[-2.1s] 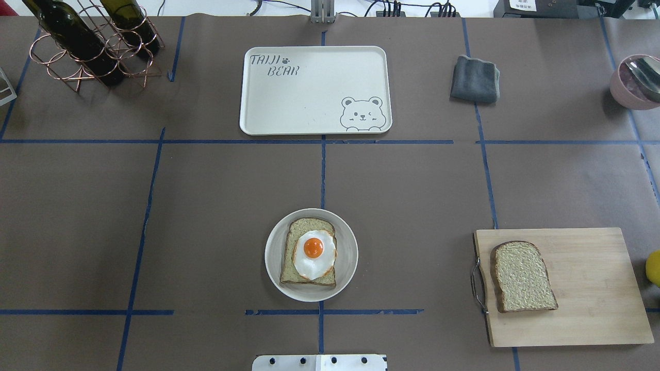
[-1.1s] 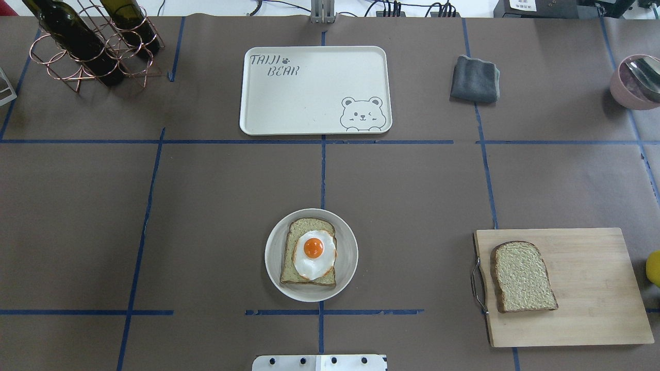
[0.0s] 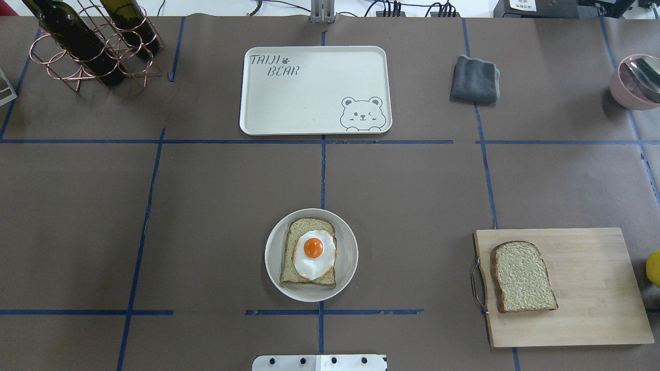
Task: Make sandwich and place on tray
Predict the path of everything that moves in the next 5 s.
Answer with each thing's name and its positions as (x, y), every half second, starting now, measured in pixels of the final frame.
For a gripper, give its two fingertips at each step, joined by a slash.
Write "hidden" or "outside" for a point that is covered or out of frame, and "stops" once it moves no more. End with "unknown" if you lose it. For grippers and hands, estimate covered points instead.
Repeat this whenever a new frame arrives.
plain bread slice: (523, 277) (523, 277) (523, 277) (523, 277) (523, 277) (523, 277) (527, 277) (527, 278) (504, 272) (440, 254) (355, 249)
robot's right gripper: outside (615, 186)/(650, 182) (561, 211)/(595, 211) (528, 243)/(563, 244) (522, 261)/(555, 262) (530, 270)/(557, 271) (537, 273)/(552, 274) (541, 275)/(546, 275) (530, 271)/(536, 271) (463, 251)/(465, 251) (369, 244)/(371, 244)

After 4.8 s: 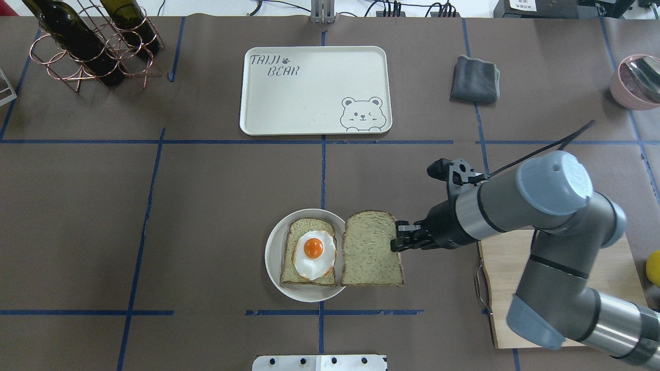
plain bread slice: (371, 249) (316, 247) (306, 249) stops
robot's left gripper: outside outside outside outside outside outside outside/(18, 133) (89, 161)/(118, 161) (180, 186)/(213, 183) (230, 199)/(268, 197) (255, 217)/(288, 216)
robot's right gripper: (393, 246)/(395, 246) (337, 243)/(339, 243) (329, 244)/(331, 244) (330, 245)/(333, 245) (318, 243)/(345, 246) (327, 231)/(363, 236) (390, 205)/(424, 214) (443, 189)/(477, 197) (487, 190)/(521, 194) (512, 194)/(546, 196) (516, 193)/(550, 196)

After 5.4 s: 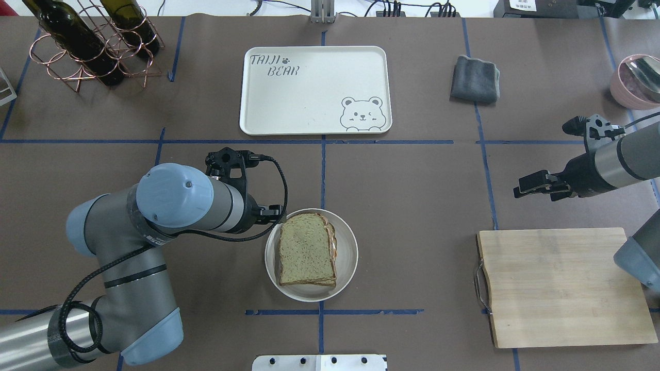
plain bread slice: (306, 249) (306, 249) (306, 249) (306, 249) (306, 250) (306, 257) (314, 264) (327, 253) (316, 210) (308, 162) (307, 127)
round white plate: (311, 255) (311, 255) (311, 255) (311, 255) (312, 255) (313, 262) (319, 270) (332, 260) (324, 218) (317, 170) (315, 135)
bread slice with egg topping: (309, 253) (309, 253) (309, 253) (309, 253) (309, 253) (309, 260) (315, 267) (329, 257) (320, 215) (313, 167) (311, 133)
fried egg: (315, 254) (315, 254) (315, 254) (315, 254) (315, 254) (315, 260) (322, 266) (336, 255) (326, 213) (318, 165) (316, 131)
robot's left gripper: (249, 219)/(280, 218) (246, 234)/(275, 233) (251, 249)/(275, 249) (254, 255)/(275, 255) (258, 258)/(275, 259) (264, 261)/(275, 261) (276, 267)/(278, 267) (288, 260)/(290, 260) (280, 220)/(281, 220) (271, 169)/(273, 169) (273, 136)/(274, 135)

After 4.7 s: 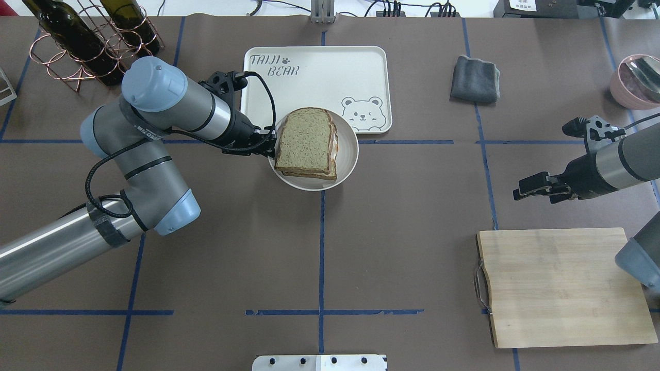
plain bread slice: (305, 141) (307, 117) (311, 100) (315, 87) (317, 84) stops
round white plate: (313, 149) (316, 125) (318, 107) (321, 93) (321, 89) stops
bread slice with egg topping: (309, 146) (312, 123) (315, 105) (318, 92) (320, 88) stops
fried egg: (315, 145) (317, 121) (320, 103) (323, 90) hidden hidden hidden hidden hidden hidden hidden
robot's left gripper: (272, 153)/(274, 152) (275, 127)/(277, 126) (282, 111)/(283, 111) (286, 103)/(287, 102) (285, 100)/(287, 99) (285, 99)/(291, 96) (253, 102)/(280, 92) (164, 117)/(194, 113) (47, 145)/(78, 154) outside outside
robot's right gripper: (515, 196)/(549, 199) (515, 197)/(548, 201) (515, 198)/(548, 201) (515, 198)/(548, 201) (514, 198)/(548, 201) (514, 197)/(547, 201) (533, 177)/(566, 184) (579, 154)/(615, 161) outside outside outside

